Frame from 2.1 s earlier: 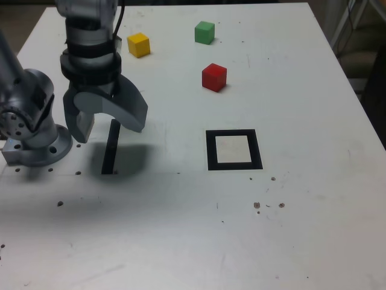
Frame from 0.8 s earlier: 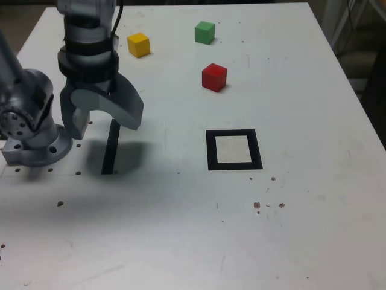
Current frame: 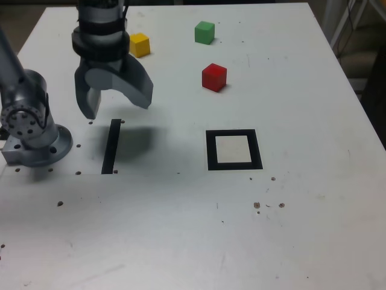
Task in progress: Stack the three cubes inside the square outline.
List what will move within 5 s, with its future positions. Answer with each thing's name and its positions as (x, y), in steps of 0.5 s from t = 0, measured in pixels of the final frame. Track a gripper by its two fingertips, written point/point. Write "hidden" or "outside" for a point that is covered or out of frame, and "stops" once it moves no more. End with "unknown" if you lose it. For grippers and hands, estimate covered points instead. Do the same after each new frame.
red cube: (214, 77) (214, 77) (214, 77) (214, 77) (214, 77) (214, 77) (214, 77) (212, 78) (210, 78) (209, 80) (208, 88)
gripper: (148, 119)/(96, 111) (157, 102)/(107, 96) (179, 89)/(130, 82) (197, 74)/(150, 64) (221, 73)/(178, 59) (227, 74)/(188, 55) (227, 85)/(192, 65) (230, 89)/(199, 71) (217, 86)/(202, 77) (217, 86)/(204, 79) (223, 90)/(209, 83)

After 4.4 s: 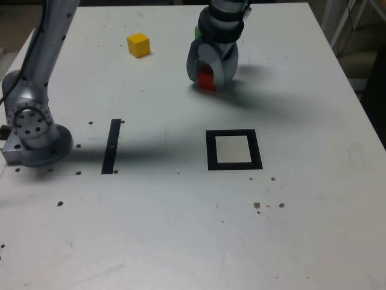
red cube: (209, 78) (208, 86) (208, 95) (211, 108) (218, 123) (226, 136) (228, 143) stops
gripper: (217, 86)/(204, 79) (222, 87)/(209, 81) (220, 97)/(205, 91) (218, 119)/(201, 114) (228, 133)/(209, 129) (232, 145)/(215, 141) (251, 155)/(217, 147) (268, 156)/(217, 145) (250, 138)/(199, 127) (224, 102)/(173, 94) (206, 80)/(157, 75)

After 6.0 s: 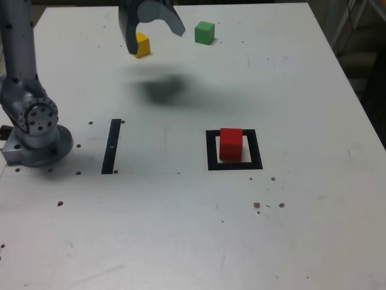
yellow cube: (139, 45) (139, 45) (139, 45) (139, 45) (139, 45) (139, 45) (139, 46) (148, 50) (156, 55) (167, 62) (183, 76)
gripper: (178, 47)/(134, 46) (169, 40)/(129, 40) (163, 38)/(126, 38) (159, 41)/(124, 41) (156, 50)/(129, 50) (141, 51)/(132, 51) (141, 51)/(132, 51) (145, 47)/(136, 47) (158, 50)/(147, 49) (169, 71)/(157, 69) (188, 84)/(174, 82)

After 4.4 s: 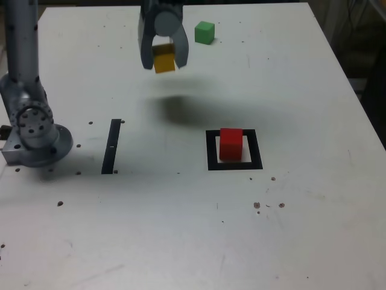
yellow cube: (163, 59) (180, 73) (197, 88) (212, 101) (223, 114) (232, 123) (235, 125) stops
gripper: (167, 66)/(155, 65) (182, 82)/(169, 80) (202, 96)/(188, 93) (214, 112)/(200, 108) (229, 128)/(215, 125) (234, 134)/(220, 130) (272, 140)/(219, 127) (266, 138)/(213, 124) (256, 101)/(204, 92) (241, 79)/(193, 73) (233, 64)/(187, 57)

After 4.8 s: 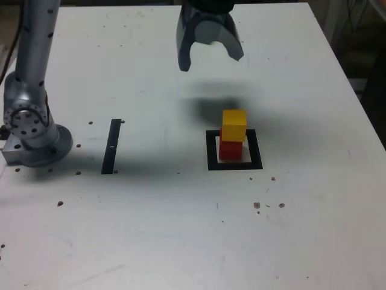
green cube: hidden hidden (204, 33) (204, 33) (204, 33) (204, 33) (205, 33) (206, 33) (208, 32) (214, 30) (216, 33)
gripper: (234, 69)/(188, 62) (222, 52)/(178, 44) (219, 37)/(177, 28) (216, 27)/(177, 16) (220, 31)/(184, 18) (224, 39)/(191, 27) (215, 44)/(197, 37) (211, 42)/(201, 38) (213, 42)/(203, 38) (222, 42)/(211, 39) (224, 42)/(212, 39)

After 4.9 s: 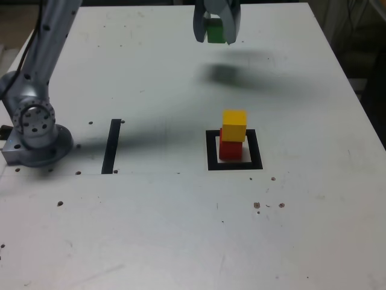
green cube: (217, 31) (216, 41) (215, 52) (211, 66) (217, 80) (224, 98) (230, 105) (234, 108) stops
gripper: (224, 42)/(211, 39) (222, 51)/(208, 47) (222, 66)/(208, 63) (218, 81)/(203, 78) (225, 97)/(208, 94) (232, 114)/(215, 111) (238, 122)/(220, 118) (275, 129)/(219, 116) (268, 113)/(210, 103) (207, 98)/(151, 92) (165, 118)/(111, 109)

